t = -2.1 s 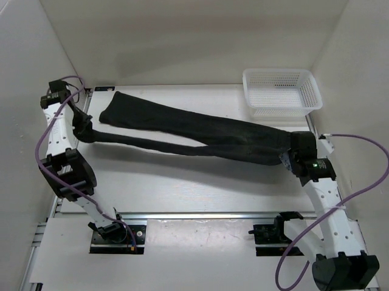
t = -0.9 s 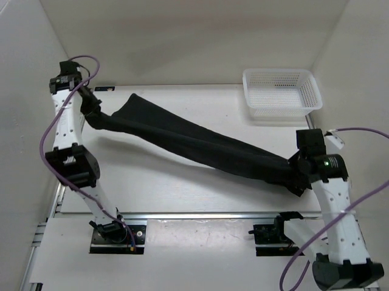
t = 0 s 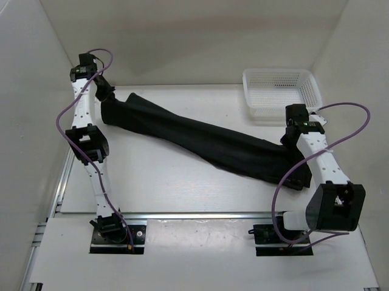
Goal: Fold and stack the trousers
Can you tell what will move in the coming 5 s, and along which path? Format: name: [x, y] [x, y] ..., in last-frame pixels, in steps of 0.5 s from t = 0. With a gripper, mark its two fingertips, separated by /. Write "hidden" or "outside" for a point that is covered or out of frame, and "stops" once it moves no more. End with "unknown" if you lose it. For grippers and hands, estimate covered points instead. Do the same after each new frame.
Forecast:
black trousers: [205, 142] [208, 142] [209, 142] [209, 142] [207, 138] [203, 130] [206, 129] [208, 128] [206, 163] stops
robot's left gripper: [113, 100]/[113, 100] [114, 100]/[127, 91] [100, 122]/[114, 111] [115, 126]/[124, 119] [122, 117]/[123, 117] [108, 105]/[109, 105] [104, 121]/[105, 120] [103, 101]/[104, 101] [86, 156]/[97, 141] [95, 154]/[106, 141] [98, 158]/[107, 147]
robot's right gripper: [291, 148]/[291, 148] [288, 140]/[303, 151] [276, 162]/[287, 174] [271, 171]/[280, 186] [282, 173]/[282, 173] [295, 144]/[295, 144] [295, 158]/[295, 158] [306, 136]/[306, 136] [307, 159]/[316, 178] [303, 141]/[314, 158] [297, 143]/[308, 159]

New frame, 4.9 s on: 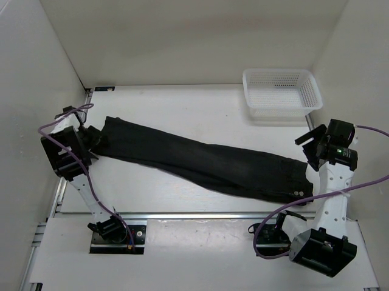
black trousers: [205, 163] [199, 161] [193, 162] [206, 167] [218, 171] stops
robot's left gripper: [98, 158]/[108, 146] [97, 148]/[97, 148] [91, 122]/[91, 122] [130, 118]/[130, 117] [180, 159]/[180, 159] [184, 168]/[184, 168] [179, 147]/[179, 147] [187, 154]/[201, 156] [186, 162]/[196, 165] stops
robot's right gripper: [298, 143]/[309, 160] [294, 140]/[306, 156] [292, 139]/[304, 155] [290, 137]/[303, 153] [288, 140]/[300, 155] stops

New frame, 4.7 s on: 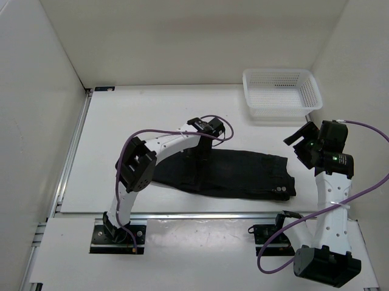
robot's left gripper: [186, 161]/[201, 164] [190, 164]/[190, 164] [187, 153]/[187, 153] [192, 173]/[206, 180] [194, 167]/[212, 174] [189, 166]/[189, 166] [179, 144]/[180, 144] [187, 156]/[200, 157] [186, 163]/[201, 165] [188, 167]/[188, 167] [179, 138]/[179, 138]

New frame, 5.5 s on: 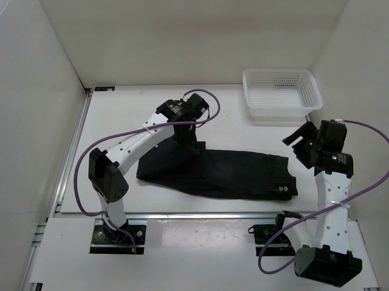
black trousers: [211, 169] [213, 170] [213, 170] [213, 170] [213, 170] [213, 170] [213, 170] [212, 170] [166, 151] [169, 152] [173, 155]
robot's left gripper: [187, 144]/[187, 144] [183, 165]/[198, 169] [191, 159]/[203, 162] [191, 167]/[191, 168] [190, 175]/[201, 178] [163, 150]/[177, 150] [133, 161]/[149, 154] [148, 163]/[149, 163] [117, 120]/[118, 119] [156, 133]/[157, 133] [169, 135]/[171, 134]
robot's right gripper: [284, 140]/[297, 155] [284, 140]/[297, 155] [284, 140]/[297, 155] [284, 140]/[297, 155] [284, 140]/[297, 155] [284, 140]/[297, 155] [284, 140]/[297, 155] [283, 140]/[296, 155] [265, 151]/[277, 161] [225, 164]/[241, 170] [210, 171]/[210, 171]

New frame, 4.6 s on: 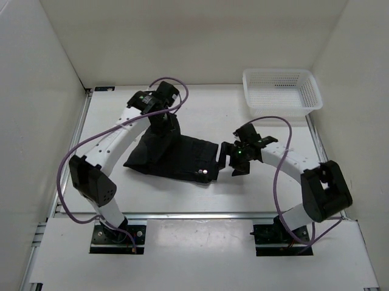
black trousers: [173, 154] [173, 155] [174, 156] [174, 154] [174, 153] [174, 153] [172, 152] [167, 148] [168, 154] [169, 159] [169, 160]
robot's left gripper: [165, 135]/[166, 135] [171, 134]/[172, 133] [182, 133]/[183, 133] [200, 139]/[219, 132] [141, 135]/[157, 126] [132, 145]/[149, 136] [117, 141]/[134, 131] [93, 127]/[109, 114] [89, 135]/[105, 122] [95, 137]/[110, 124] [100, 140]/[115, 128]
robot's right gripper: [216, 169]/[232, 174] [207, 169]/[207, 169] [201, 164]/[220, 166] [258, 157]/[276, 167] [218, 159]/[236, 163] [196, 158]/[209, 160] [182, 136]/[182, 136] [149, 116]/[149, 116] [134, 118]/[134, 118] [188, 153]/[199, 150] [194, 157]/[210, 156]

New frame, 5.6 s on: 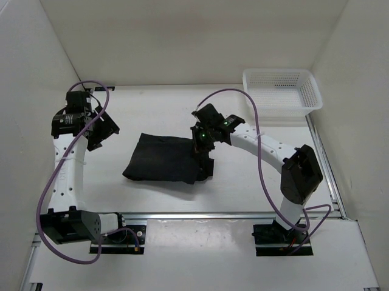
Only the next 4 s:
robot's left gripper: [102, 144]/[117, 132] [109, 148]/[124, 137] [110, 147]/[125, 136] [108, 146]/[124, 135] [122, 147]/[135, 140] [142, 164]/[148, 161] [143, 171]/[152, 167] [148, 146]/[157, 143] [136, 122]/[153, 115]
robot's right gripper: [192, 154]/[192, 154] [195, 146]/[211, 145] [190, 165]/[207, 164] [189, 146]/[189, 146] [201, 154]/[214, 153] [200, 147]/[200, 147] [210, 164]/[210, 164] [203, 148]/[203, 148] [206, 131]/[226, 130]

